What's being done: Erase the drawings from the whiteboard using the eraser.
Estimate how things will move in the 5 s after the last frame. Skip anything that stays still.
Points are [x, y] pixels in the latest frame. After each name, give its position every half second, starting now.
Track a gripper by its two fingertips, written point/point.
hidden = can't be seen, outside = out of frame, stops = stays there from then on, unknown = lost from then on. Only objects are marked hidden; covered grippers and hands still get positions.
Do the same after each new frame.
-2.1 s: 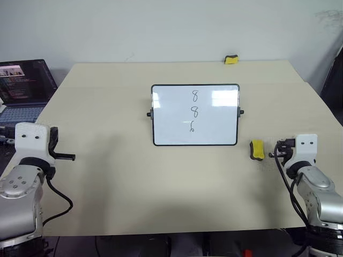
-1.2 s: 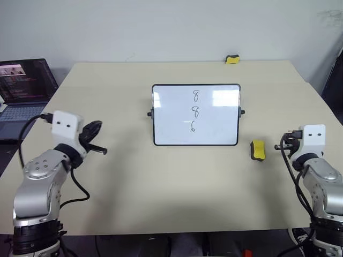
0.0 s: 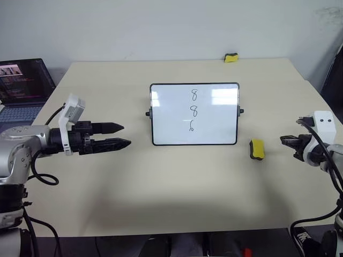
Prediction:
yellow and black eraser: [257, 149] [257, 149] [257, 149] [257, 149] [257, 149] [256, 149] [256, 142] [255, 116] [237, 98] [218, 93] [206, 88]
left gripper: [124, 127]/[131, 142] [132, 124]/[139, 139] [140, 122]/[148, 138] [150, 122]/[157, 140] [163, 127]/[168, 151] [164, 130]/[169, 153] [162, 128]/[168, 151] [156, 123]/[165, 143] [150, 124]/[167, 139] [148, 120]/[167, 133] [148, 120]/[167, 133]
right gripper: [280, 139]/[282, 137] [268, 140]/[273, 139] [255, 141]/[265, 141] [247, 142]/[263, 143] [245, 144]/[266, 144] [246, 143]/[265, 143] [249, 137]/[262, 138] [246, 111]/[260, 111] [228, 95]/[242, 93] [209, 91]/[223, 88] [198, 86]/[211, 82]

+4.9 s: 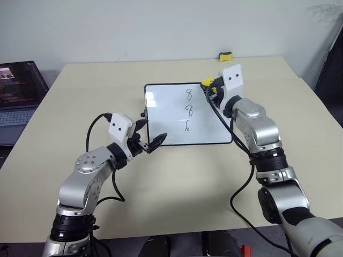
yellow and black eraser: [210, 87] [192, 90] [192, 88] [191, 90] [187, 103] [189, 102] [190, 91] [193, 92] [193, 98] [195, 103] [207, 102]
left gripper: [148, 120]/[167, 133] [146, 118]/[165, 132] [145, 117]/[164, 130] [144, 116]/[163, 129] [143, 115]/[162, 128] [143, 114]/[163, 128] [144, 114]/[163, 128] [144, 114]/[163, 128] [144, 115]/[163, 128] [145, 115]/[164, 129] [145, 119]/[165, 133]
right gripper: [201, 85]/[214, 82] [184, 88]/[197, 85] [184, 87]/[197, 83] [184, 89]/[196, 85] [180, 102]/[192, 98] [182, 102]/[194, 97] [182, 91]/[195, 86] [186, 92]/[198, 87] [186, 99]/[198, 93] [188, 103]/[199, 98] [199, 101]/[212, 96]

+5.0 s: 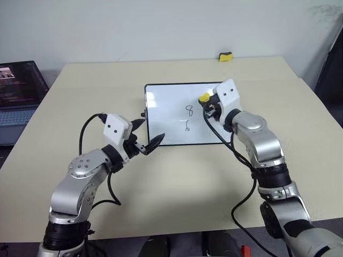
yellow and black eraser: [207, 102] [211, 114] [207, 112] [196, 104] [190, 103] [190, 113] [194, 113] [192, 103] [197, 108] [202, 114] [212, 115]
left gripper: [145, 119]/[165, 133] [147, 123]/[166, 136] [146, 121]/[165, 135] [144, 120]/[164, 134] [145, 122]/[165, 136] [146, 123]/[166, 137] [147, 123]/[167, 137] [148, 123]/[168, 137] [148, 124]/[168, 138] [148, 125]/[168, 139] [149, 132]/[169, 146]
right gripper: [199, 101]/[212, 96] [203, 112]/[216, 108] [199, 111]/[212, 107] [188, 103]/[201, 99] [182, 104]/[194, 98] [183, 113]/[195, 108] [186, 114]/[198, 108] [185, 104]/[197, 99] [189, 108]/[202, 103] [194, 113]/[206, 108] [203, 114]/[216, 110]

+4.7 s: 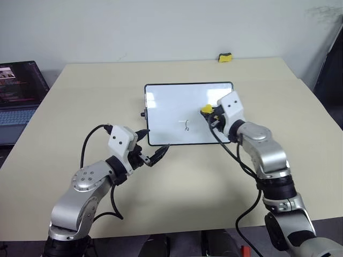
yellow and black eraser: [210, 114] [213, 117] [214, 118] [201, 115] [192, 123] [193, 125] [201, 116] [201, 116] [194, 130] [194, 136] [191, 126]
left gripper: [150, 130]/[170, 144] [148, 133]/[168, 147] [144, 135]/[164, 148] [145, 135]/[165, 148] [147, 134]/[168, 147] [149, 134]/[169, 147] [150, 135]/[170, 148] [149, 134]/[169, 147] [145, 134]/[166, 147] stops
right gripper: [200, 112]/[214, 108] [204, 115]/[218, 111] [205, 117]/[218, 112] [192, 115]/[205, 110] [185, 123]/[197, 118] [185, 125]/[198, 120] [192, 117]/[205, 111] [193, 117]/[205, 111] [187, 131]/[198, 124] [188, 137]/[198, 130] [185, 128]/[195, 121]

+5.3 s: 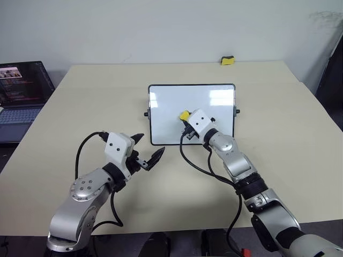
yellow and black eraser: [188, 118] [188, 129] [189, 128] [191, 122] [197, 117] [192, 124] [208, 109] [239, 104] [263, 126] [257, 142] [254, 148]
left gripper: [144, 134]/[165, 147] [144, 133]/[166, 146] [145, 132]/[166, 145] [145, 132]/[166, 145] [146, 132]/[167, 145] [146, 131]/[166, 145] [149, 128]/[168, 143] [160, 127]/[177, 145] [183, 142]/[193, 165] [181, 138]/[193, 162] [180, 139]/[192, 162]
right gripper: [182, 120]/[192, 114] [183, 132]/[192, 124] [184, 130]/[193, 123] [185, 124]/[195, 116] [191, 118]/[201, 111] [183, 123]/[196, 118] [198, 108]/[212, 104] [230, 101]/[244, 98] [255, 120]/[269, 120] [249, 137]/[263, 137] [247, 142]/[260, 142]

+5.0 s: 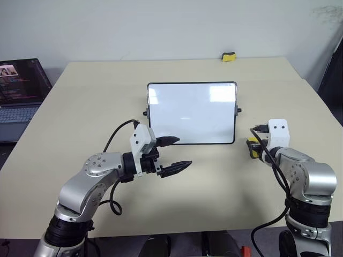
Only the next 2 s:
left gripper: [180, 139]/[192, 162] [180, 144]/[192, 167] [177, 144]/[189, 167] [157, 136]/[174, 152] [122, 147]/[147, 153]
right gripper: [247, 142]/[260, 142] [245, 144]/[263, 144] [245, 141]/[267, 141] [251, 134]/[277, 133] [254, 149]/[281, 145]

